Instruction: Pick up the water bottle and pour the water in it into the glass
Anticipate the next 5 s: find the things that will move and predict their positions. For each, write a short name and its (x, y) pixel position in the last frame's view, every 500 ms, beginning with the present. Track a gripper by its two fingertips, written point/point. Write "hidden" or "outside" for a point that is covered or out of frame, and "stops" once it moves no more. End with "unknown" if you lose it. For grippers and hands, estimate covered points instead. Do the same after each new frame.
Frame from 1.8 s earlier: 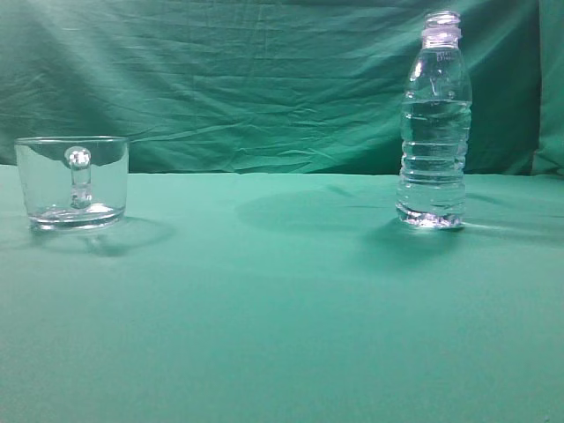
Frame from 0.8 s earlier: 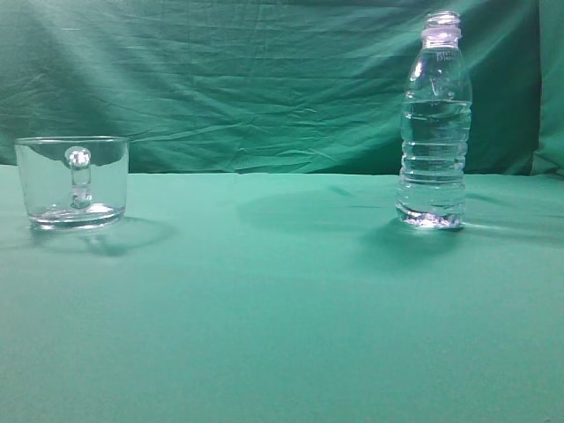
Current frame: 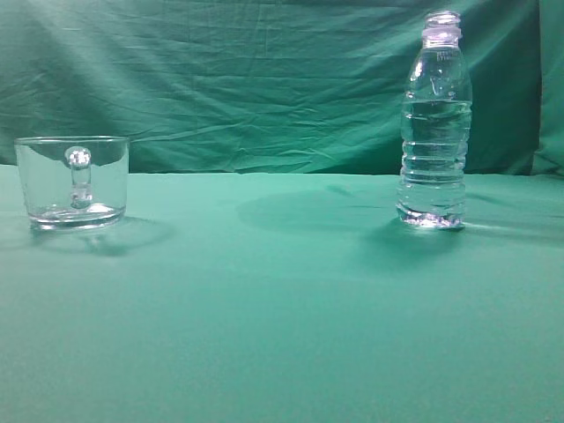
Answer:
robot's right gripper: outside outside outside outside (503, 111)/outside (432, 132)/(505, 131) (409, 155)/(477, 159) (385, 167)/(448, 173) (394, 158)/(437, 162) (405, 161)/(433, 164) (395, 162)/(422, 165)

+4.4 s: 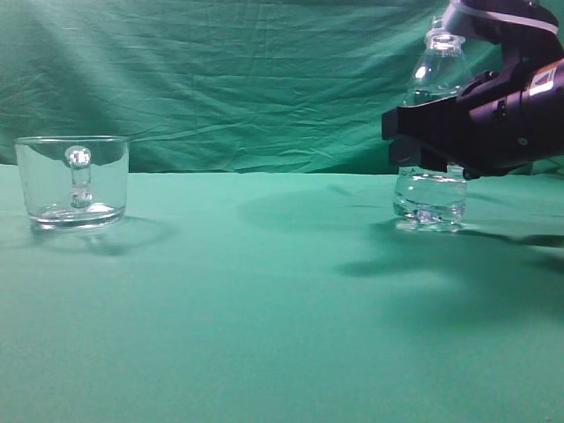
clear plastic water bottle: (436, 126) (428, 124) (415, 85) (342, 50) (285, 64) (236, 88) (187, 113) (173, 101) (171, 91) (178, 93) (178, 95)
robot's right gripper: (405, 161)/(433, 164) (397, 163)/(424, 165) (387, 126)/(413, 124) (340, 95)/(359, 84) (250, 120)/(264, 104) (217, 149)/(225, 129) (206, 148)/(205, 125) (194, 132)/(188, 108) (192, 124)/(185, 99) (200, 123)/(192, 98) (199, 133)/(194, 108)

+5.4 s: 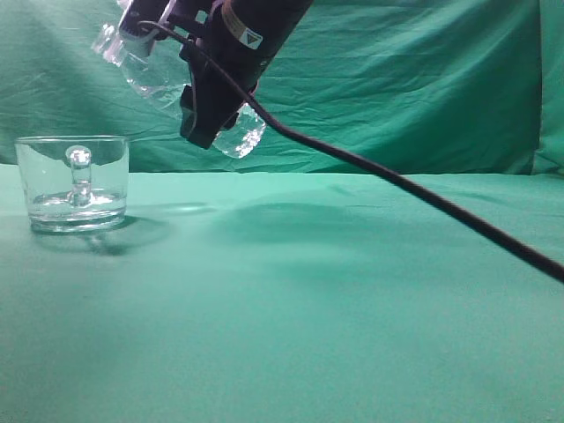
clear plastic water bottle: (180, 93) (250, 29) (357, 22) (472, 62) (531, 82) (503, 104) (458, 122) (419, 124) (414, 124) stops
robot's right gripper: (193, 133)/(201, 113) (234, 60)/(257, 55) (331, 62)/(354, 64) (463, 122)/(487, 121) (511, 127)/(536, 130) (473, 141)/(496, 141) (427, 166)/(448, 166) (383, 169)/(404, 166) (380, 166)/(401, 166) (372, 159)/(420, 164) (378, 109)/(429, 119)

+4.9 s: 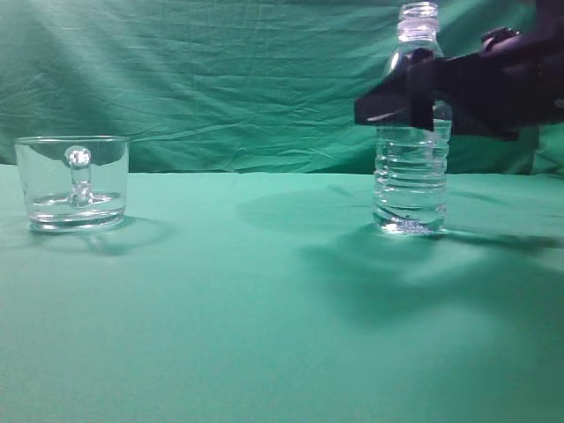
robot's right gripper: (377, 121)/(429, 131) (383, 12)/(435, 27) outside outside stops

